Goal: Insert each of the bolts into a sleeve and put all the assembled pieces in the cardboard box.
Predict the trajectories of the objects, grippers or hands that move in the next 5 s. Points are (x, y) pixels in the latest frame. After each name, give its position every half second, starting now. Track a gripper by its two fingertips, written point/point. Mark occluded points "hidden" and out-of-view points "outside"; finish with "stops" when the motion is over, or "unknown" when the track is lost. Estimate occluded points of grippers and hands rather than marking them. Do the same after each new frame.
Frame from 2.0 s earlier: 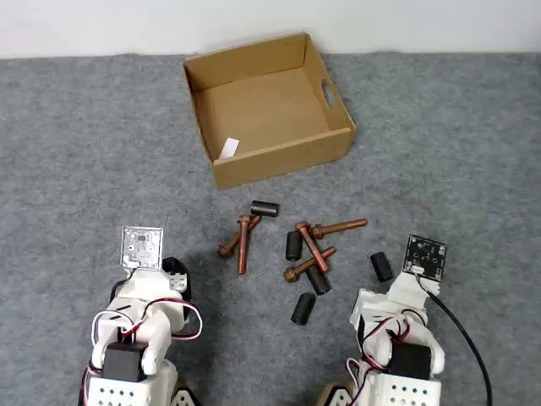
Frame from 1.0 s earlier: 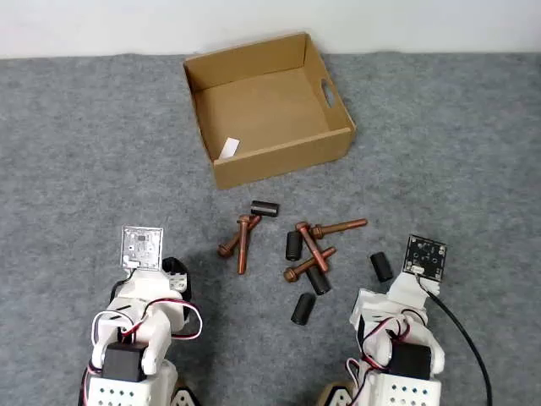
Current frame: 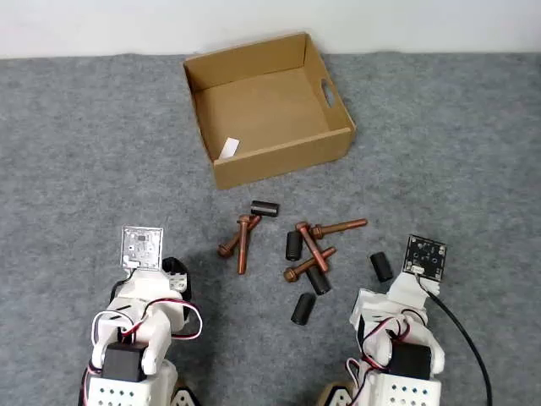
black sleeve: (381, 266) (381, 266) (381, 266) (381, 266) (381, 266) (381, 266) hidden hidden hidden hidden (416, 288)
right gripper: (377, 298)/(384, 299) (377, 298)/(384, 299) (378, 293)/(385, 294) (386, 259)/(396, 259) (395, 249)/(415, 248) (381, 267)/(407, 260) (379, 273)/(406, 265) (388, 269)/(412, 264) (397, 265)/(417, 264) (407, 274)/(427, 279) (406, 286)/(426, 291)

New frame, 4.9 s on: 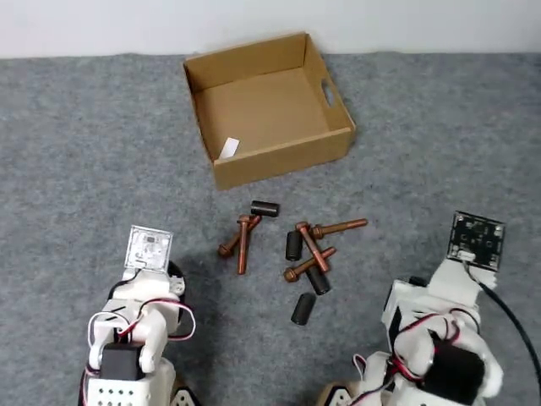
black sleeve: (415, 288) (422, 286) (422, 286) (423, 285) (423, 285) (423, 285) (408, 279) (350, 268) (314, 270) (287, 275) (276, 276)
copper bolt: (243, 244) (243, 244) (243, 244) (243, 244) (243, 244) (240, 246) (237, 243) (216, 228) (226, 232) (245, 241) (256, 251)
left gripper: (164, 262)/(171, 263) (160, 244)/(167, 245) (188, 242)/(209, 245) (217, 241)/(250, 245) (227, 236)/(254, 238) (232, 233)/(248, 235) (231, 228)/(245, 230) (208, 208)/(227, 212) (215, 213)/(235, 217) (231, 225)/(250, 229) (240, 236)/(261, 241)
right gripper: (405, 287)/(425, 292) (410, 282)/(432, 288) (410, 281)/(432, 288) (411, 280)/(433, 288) (411, 280)/(433, 288) (411, 280)/(433, 288) (396, 275)/(419, 279) (337, 267)/(362, 263) (303, 271)/(326, 262) (276, 277)/(298, 265) (265, 279)/(287, 265)

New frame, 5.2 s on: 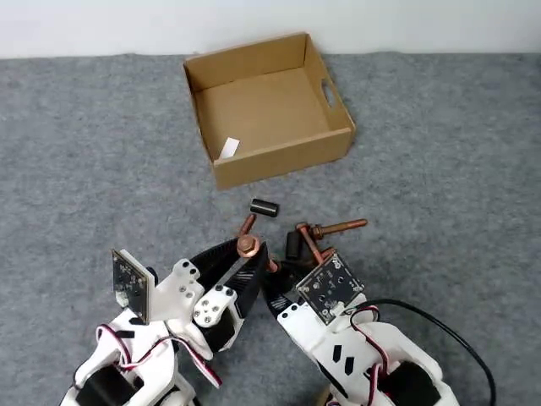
black sleeve: (276, 275) (276, 273) (274, 273) (314, 249) (312, 199) (296, 125) (287, 96) hidden hidden hidden hidden
copper bolt: (258, 255) (266, 264) (272, 270) (314, 243) (312, 194) (296, 121) (286, 99) (285, 129) hidden hidden hidden
left gripper: (243, 239)/(264, 245) (255, 251)/(276, 258) (249, 250)/(296, 277) (183, 232)/(190, 234) (172, 239)/(179, 239) (172, 243)/(179, 243) (167, 244)/(173, 244) stops
right gripper: (265, 279)/(287, 265) (265, 278)/(286, 262) (264, 278)/(284, 260) (303, 249)/(326, 240) (301, 199)/(324, 193) (285, 126)/(308, 123) (277, 107)/(297, 103) (280, 138)/(301, 133) (279, 150)/(305, 141) (267, 181)/(293, 168) (257, 213)/(279, 195)

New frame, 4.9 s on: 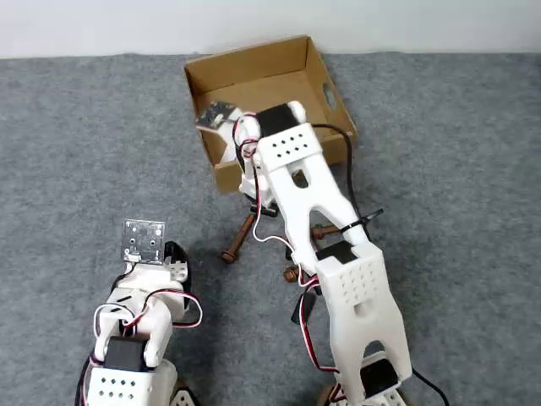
black sleeve: (265, 207) (265, 207) hidden hidden hidden (396, 269) (400, 269) (404, 268) (409, 267) stops
copper bolt: (239, 239) (239, 239) (239, 241) (238, 243) (238, 243) (238, 243) (238, 243) (238, 243) (238, 243) (238, 243) (232, 228)
left gripper: (167, 244)/(173, 244) (167, 244)/(173, 244) (167, 244)/(173, 244) (167, 244)/(173, 244) (167, 244)/(173, 244) (171, 243)/(178, 243) (183, 241)/(194, 242) (196, 239)/(213, 242) (210, 236)/(232, 241) (221, 248)/(238, 255) (223, 240)/(239, 240)
right gripper: (256, 211)/(281, 194) (260, 218)/(273, 198) (261, 219)/(269, 201) (298, 186)/(313, 177) (378, 227)/(397, 231) (389, 260)/(411, 268) (388, 265)/(411, 273) (392, 264)/(415, 274) (397, 263)/(420, 274) stops

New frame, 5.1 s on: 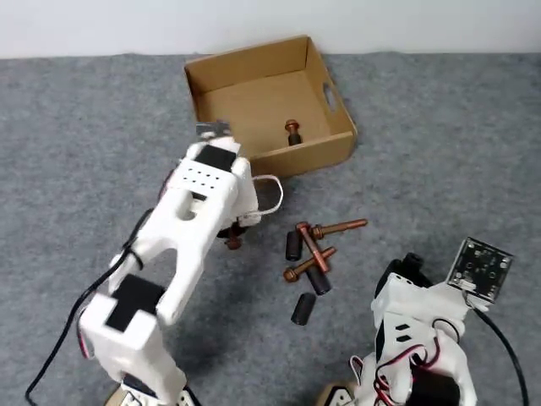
black sleeve: (409, 267) (409, 267) (409, 267) (411, 268) (417, 269) (416, 270) (416, 270) (417, 269) (405, 265) (367, 266) (319, 279)
copper bolt: (230, 222) (195, 222) (193, 232) (194, 234) (194, 234) (194, 234) (191, 231) hidden (207, 240) hidden hidden
left gripper: (223, 236)/(238, 233) (200, 234)/(207, 221) (193, 246)/(217, 212) (170, 235)/(213, 223) (152, 209)/(191, 233) (188, 218)/(206, 244) (202, 223)/(208, 238) (208, 224)/(216, 238) (213, 233)/(228, 244) (222, 233)/(239, 240) (220, 229)/(239, 235)
right gripper: (397, 263)/(420, 274) (397, 263)/(420, 274) (397, 263)/(420, 274) (399, 263)/(422, 275) (404, 264)/(427, 277) (403, 265)/(426, 277) (403, 265)/(426, 277) (404, 264)/(427, 276) (392, 261)/(416, 271) (355, 265)/(378, 268) (308, 281)/(330, 274)

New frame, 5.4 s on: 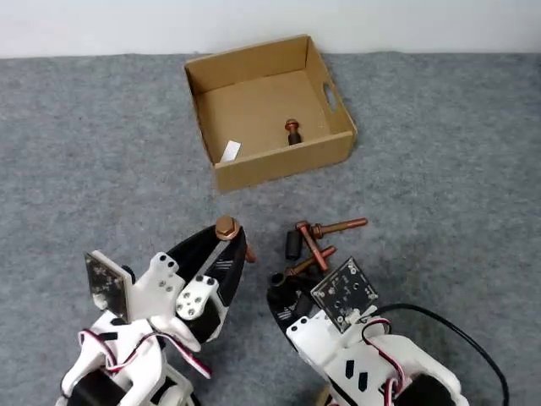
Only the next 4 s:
black sleeve: (281, 289) (276, 289) (271, 286) (269, 281) (275, 274) (286, 265) (297, 255) (305, 211) (294, 135)
copper bolt: (236, 241) (244, 247) (248, 254) (247, 254) (257, 251) (276, 249) (294, 247) (305, 206) (294, 131)
left gripper: (219, 227)/(240, 231) (227, 232)/(249, 237) (232, 239)/(254, 245) (232, 240)/(253, 246) (224, 236)/(242, 241) (214, 233)/(228, 237) (204, 230)/(214, 233) (184, 233)/(191, 234) (172, 245)/(180, 245)
right gripper: (270, 293)/(291, 279) (265, 295)/(286, 280) (260, 291)/(281, 274) (257, 287)/(278, 269) (264, 279)/(285, 263) (275, 268)/(298, 254) (286, 257)/(310, 245) (293, 211)/(318, 204) (282, 137)/(305, 133)

